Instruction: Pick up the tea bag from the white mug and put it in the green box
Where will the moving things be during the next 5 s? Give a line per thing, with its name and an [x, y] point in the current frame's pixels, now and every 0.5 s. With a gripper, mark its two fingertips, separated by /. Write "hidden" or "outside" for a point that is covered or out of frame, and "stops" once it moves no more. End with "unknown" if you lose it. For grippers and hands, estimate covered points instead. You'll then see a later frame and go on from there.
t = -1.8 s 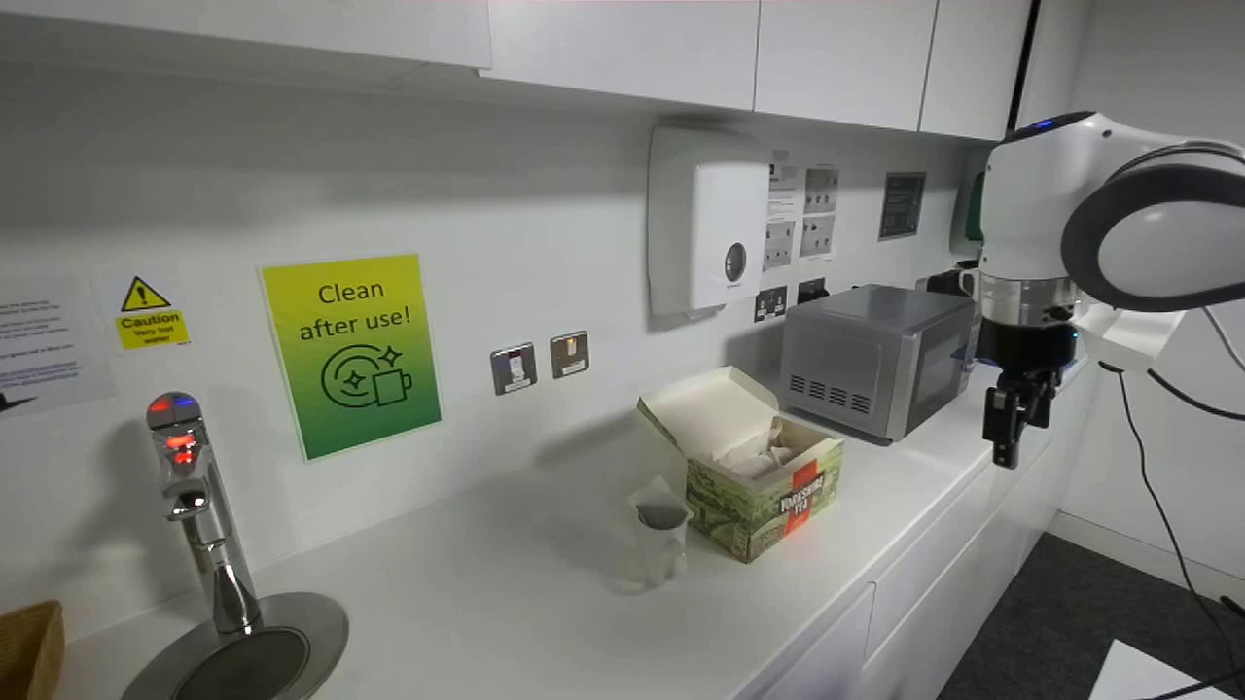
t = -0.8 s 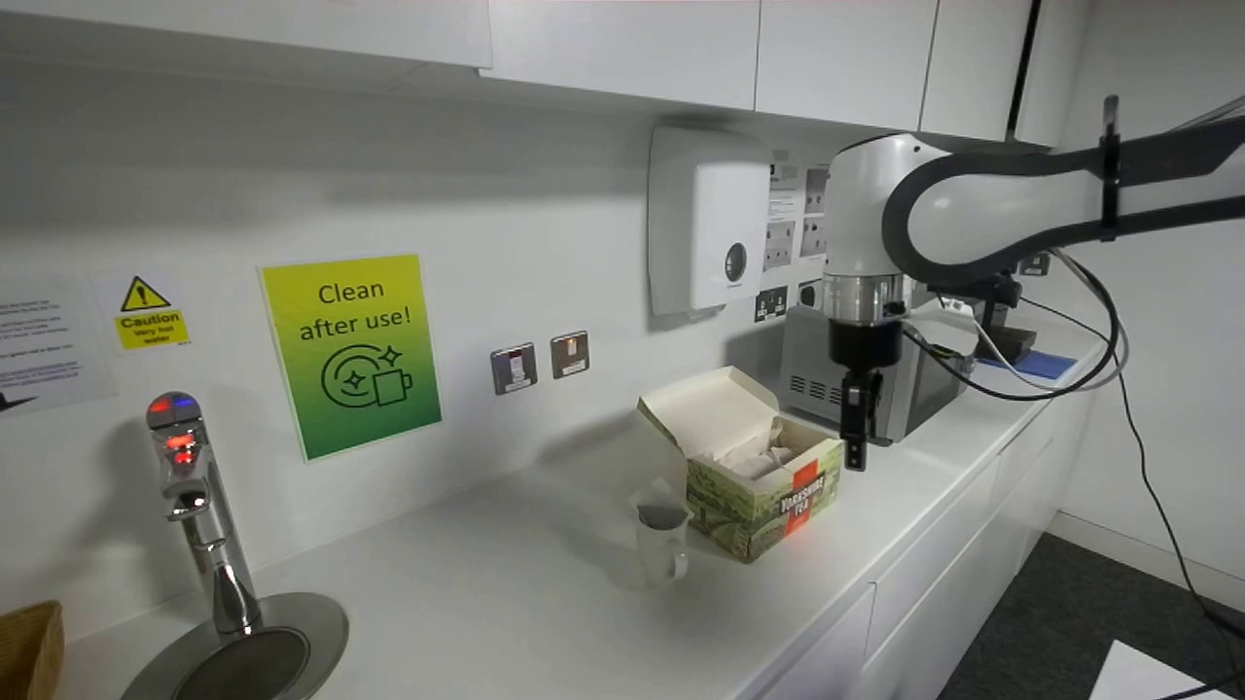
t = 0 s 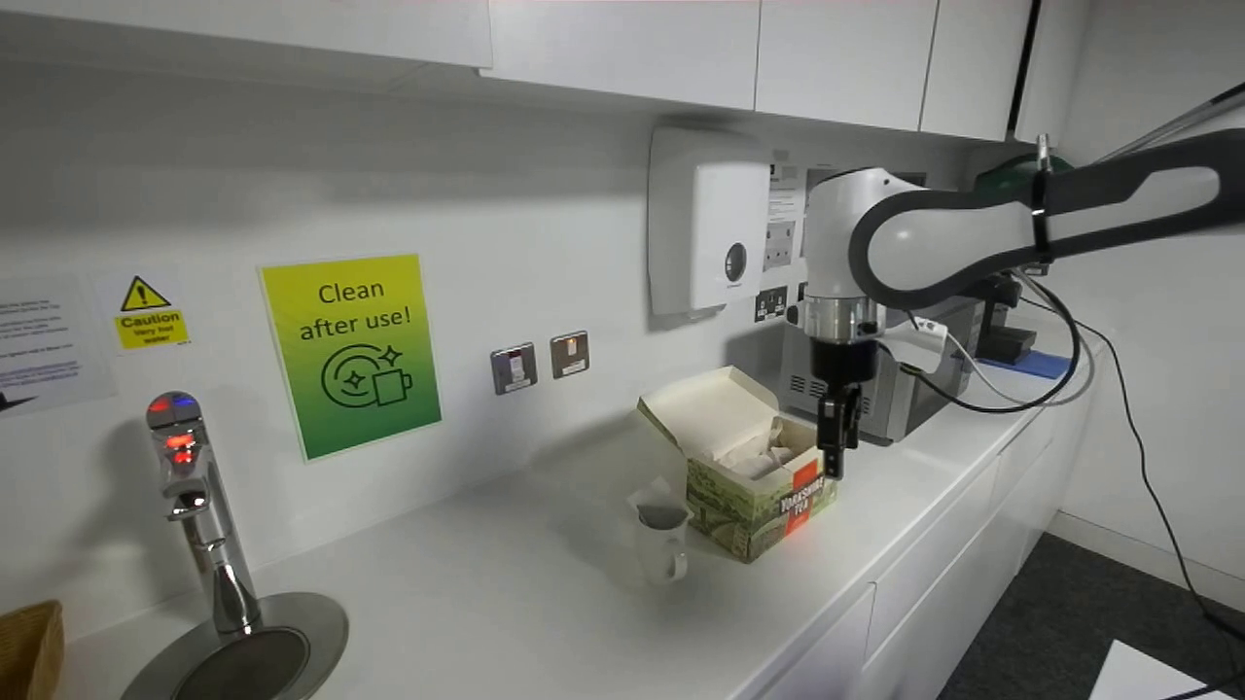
gripper: [845, 447]/[831, 476] [772, 444]/[754, 463] [727, 460]/[708, 475] [716, 472]/[697, 485] [710, 478]/[690, 491] [699, 479]/[679, 491] [680, 486]/[661, 498] [670, 496]/[656, 505] [672, 480]/[653, 492] [671, 481]/[651, 492] [667, 489]/[646, 500]

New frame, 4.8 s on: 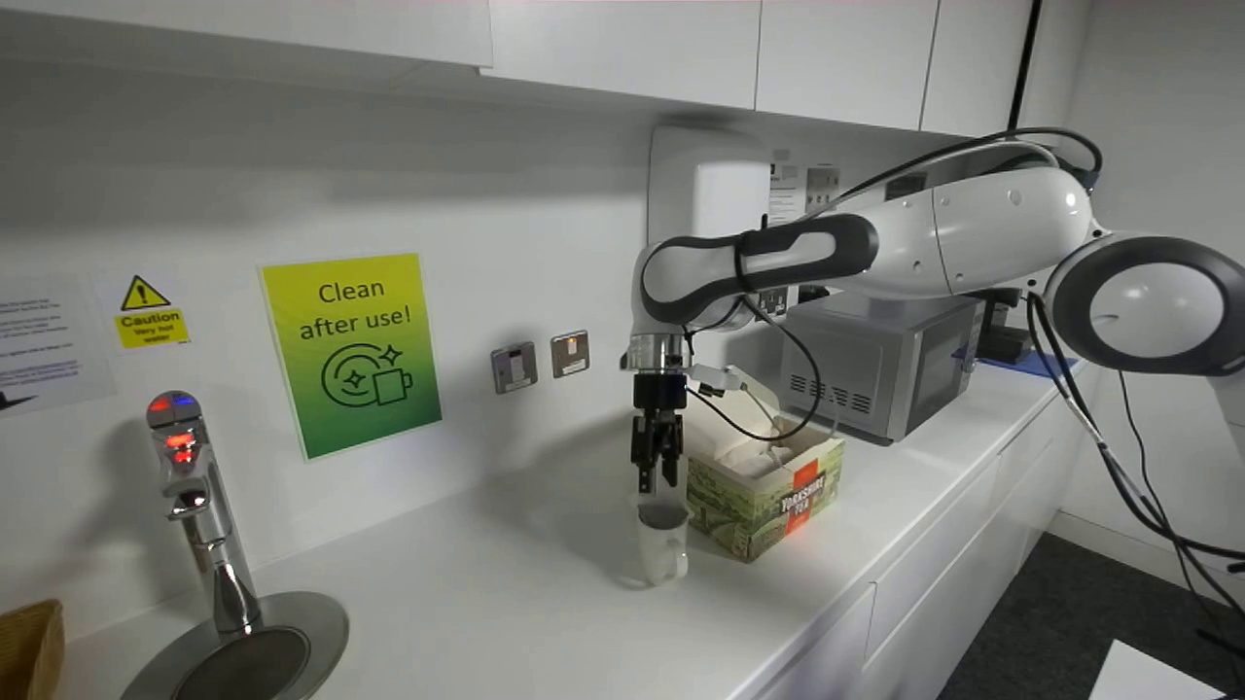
tea bag: [659, 507] [659, 508] [657, 509] [657, 504] [659, 472] [710, 417] [761, 396] [778, 412] [773, 445] [772, 461] [769, 462]
gripper: [669, 487]/[648, 498] [661, 492]/[645, 501] [652, 499]/[648, 501] [650, 497]/[650, 497] [647, 458]/[647, 458] [704, 396]/[704, 397] [764, 372]/[764, 372] [771, 396]/[771, 396] [767, 432]/[767, 432] [768, 447]/[768, 448] [769, 447]/[768, 447]

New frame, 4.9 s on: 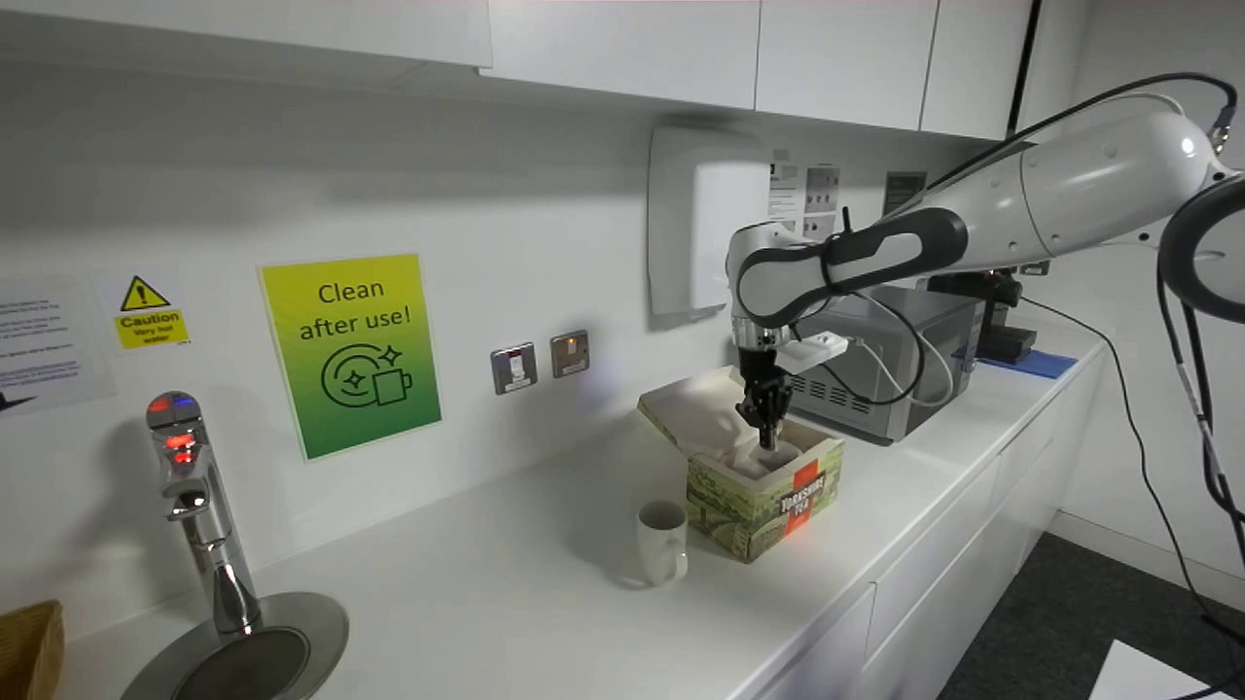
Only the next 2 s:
tea bag: [772, 463] [761, 459] [750, 461] [745, 465] [741, 469]
gripper: [769, 448]/[768, 448] [758, 443]/[757, 443] [747, 445]/[741, 448] [755, 427]/[729, 440] [744, 374]/[710, 394]

